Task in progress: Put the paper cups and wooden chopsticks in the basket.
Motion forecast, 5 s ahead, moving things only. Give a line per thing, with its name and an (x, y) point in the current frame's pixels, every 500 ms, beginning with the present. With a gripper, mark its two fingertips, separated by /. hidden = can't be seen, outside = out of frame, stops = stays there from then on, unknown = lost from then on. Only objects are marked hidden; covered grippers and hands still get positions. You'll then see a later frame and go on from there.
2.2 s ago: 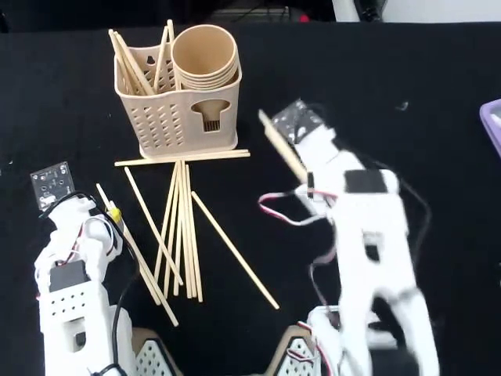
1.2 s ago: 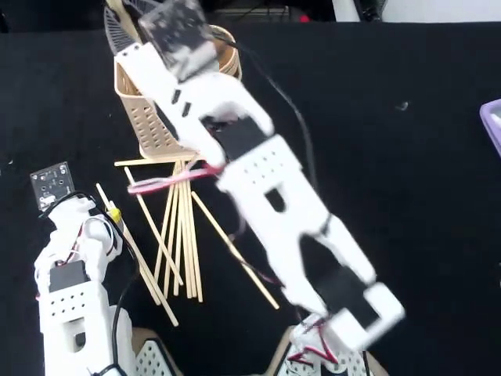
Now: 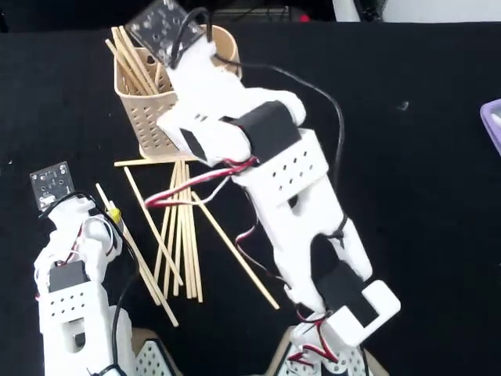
wooden chopstick: (186, 230) (186, 230) (186, 230) (184, 230) (183, 230) (188, 233) (194, 236) (197, 234) (197, 221) (180, 138) (164, 56)
wooden chopstick: (189, 230) (189, 230) (189, 230) (188, 230) (188, 231) (192, 233) (196, 237) (198, 236) (202, 221) (184, 139) (166, 57)
wooden chopstick: (193, 233) (193, 233) (193, 233) (193, 232) (193, 231) (196, 233) (202, 239) (208, 242) (228, 255) (236, 251) (243, 247)
wooden chopstick: (235, 250) (235, 250) (235, 250) hidden hidden (222, 234) (226, 233) stops
wooden chopstick: (179, 229) (179, 229) (179, 229) (178, 229) (178, 229) (182, 231) (180, 233) (178, 234) (170, 240) (175, 237) (181, 234)
wooden chopstick: (172, 230) (172, 230) (172, 230) (172, 230) (172, 230) (169, 231) (167, 233) (165, 233) (157, 235) (153, 235) (150, 235)
wooden chopstick: (166, 223) (166, 223) (166, 223) (166, 223) (166, 223) (164, 223) (163, 223) (161, 223) (156, 223) stops
wooden chopstick: (154, 226) (154, 226) (154, 226) (154, 226) (154, 226) (154, 226) (153, 226) (151, 226) (146, 228) stops
right gripper: (166, 98)/(192, 82) (185, 176)/(211, 161) (186, 227)/(214, 211) (179, 233)/(209, 218) (174, 239)/(206, 224) (185, 242)/(206, 230) (191, 240)/(200, 234) (192, 238)/(200, 232) (190, 217)/(199, 211) (163, 121)/(176, 115) (137, 24)/(153, 19)

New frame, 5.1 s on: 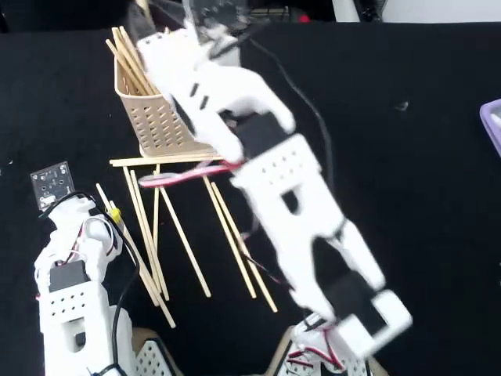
wooden chopstick: (160, 39) (129, 45) hidden (139, 89) stops
wooden chopstick: (163, 41) (132, 47) hidden (142, 87) stops
left gripper: (108, 213)/(116, 210) (108, 213)/(116, 210) (108, 213)/(116, 210) (101, 213)/(109, 209) (76, 190)/(85, 187) (66, 161)/(77, 157) (76, 152)/(87, 149) (89, 159)/(97, 156) (95, 166)/(103, 163) (97, 170)/(104, 168) (99, 174)/(106, 173)
right gripper: (132, 5)/(149, 0) (110, 31)/(125, 26) (110, 24)/(138, 13) (167, 33)/(199, 19) (262, 54)/(298, 39) (302, 130)/(331, 120) (298, 188)/(315, 184) (297, 199)/(308, 197) stops

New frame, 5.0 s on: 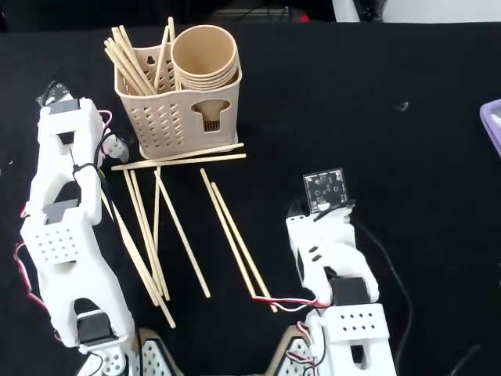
wooden chopstick: (182, 233) (183, 239) (185, 246) (187, 253) stops
wooden chopstick: (149, 235) (151, 245) (153, 259) (156, 272) (156, 273) (156, 273) (151, 273) (143, 263) (144, 255) (146, 247) (152, 247)
wooden chopstick: (143, 232) (143, 244) (143, 259) (143, 274) (143, 275) (143, 275) (141, 274) (137, 263) (141, 248) (147, 232) (139, 233)
wooden chopstick: (142, 264) (146, 270) (151, 278) (155, 285) (156, 286) (156, 286) (153, 290) (140, 276) stops
wooden chopstick: (128, 244) (126, 246) (123, 248) (120, 250) (120, 250) (122, 251) (125, 252) (120, 251) stops
wooden chopstick: (178, 157) (177, 164) (177, 173) (177, 183) (177, 183) (177, 183) (177, 183) (175, 172) (177, 166) (181, 162) (181, 156)
wooden chopstick: (179, 162) (180, 168) (182, 176) (184, 183) (184, 183) (184, 183) (184, 183) (182, 174) (180, 176) stops
left gripper: (99, 174)/(106, 172) (96, 180)/(103, 179) (92, 187)/(100, 186) (89, 194)/(97, 193) (118, 234)/(148, 231) (128, 252)/(159, 249) (136, 252)/(148, 251) (132, 243)/(141, 241) (132, 237)/(142, 236) (132, 232)/(142, 232) (134, 241)/(145, 240)

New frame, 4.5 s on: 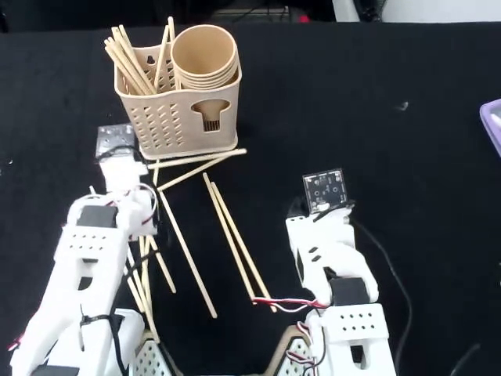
wooden chopstick: (146, 246) (152, 247) (153, 248) (154, 248) (156, 248) (157, 248) (158, 249) (159, 251) (162, 254) stops
wooden chopstick: (149, 222) (149, 223) (149, 223) (149, 223) (149, 223) (147, 223) (135, 229) (119, 209) (101, 172) (82, 127) (62, 76)
wooden chopstick: (147, 231) (139, 233) (138, 233) (138, 233) (138, 233) (142, 231) (133, 235) (127, 236) stops
wooden chopstick: (138, 275) (137, 275) (137, 275) (137, 275) (137, 275) (138, 275) (129, 266) (120, 245) (110, 216) (100, 165) (92, 114)
left gripper: (132, 232)/(142, 232) (134, 242)/(145, 240) (130, 241)/(142, 239) (125, 239)/(144, 235) (121, 238)/(148, 232) (115, 237)/(149, 229) (118, 237)/(136, 233) (113, 221)/(123, 219) (101, 195)/(111, 193) (90, 148)/(100, 145) (79, 96)/(89, 92)

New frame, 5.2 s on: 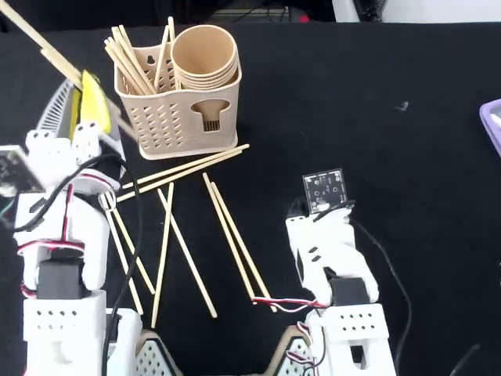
wooden chopstick: (53, 55) (74, 25) (125, 49) (141, 86) stops
wooden chopstick: (90, 96) (92, 41) (130, 62) (133, 92) stops
left gripper: (74, 75)/(85, 71) (66, 18)/(81, 12) (101, 16)/(117, 12) (106, 43)/(139, 36) (107, 102)/(139, 101) (109, 161)/(139, 165) (111, 193)/(139, 202) (118, 183)/(139, 198) (124, 185)/(141, 201) (126, 189)/(137, 201) (112, 209)/(146, 208)

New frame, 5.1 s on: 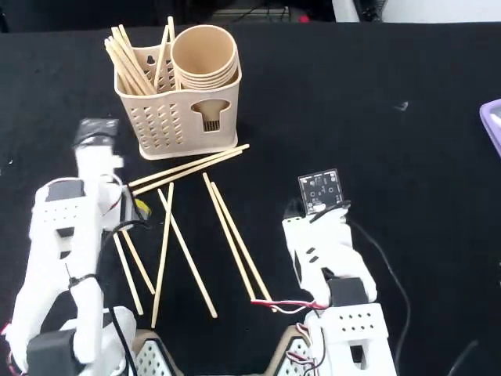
wooden chopstick: (125, 236) (125, 236) (119, 235) (94, 196) (64, 124) (68, 42) (100, 22) (124, 36) (138, 68) (142, 81) (142, 81)
wooden chopstick: (120, 250) (120, 250) (116, 248) (94, 209) (67, 138) (73, 51) (103, 30) (125, 42) (136, 73) (139, 86) (139, 86)
left gripper: (108, 213)/(149, 210) (98, 229)/(134, 217) (101, 234)/(121, 226) (85, 198)/(96, 194) (60, 132)/(71, 127) (62, 39)/(78, 34) (83, 3)/(100, 1) (109, 11)/(125, 8) (85, 41)/(113, 37) (79, 99)/(107, 94) (91, 173)/(108, 168)
right gripper: (293, 200)/(303, 197) (293, 200)/(303, 197) (293, 200)/(303, 197) (293, 200)/(303, 197) (293, 200)/(303, 197) (293, 200)/(303, 197) (293, 200)/(303, 197) (293, 200)/(303, 197) (293, 200)/(303, 197) (274, 203)/(288, 197) (244, 207)/(263, 197)

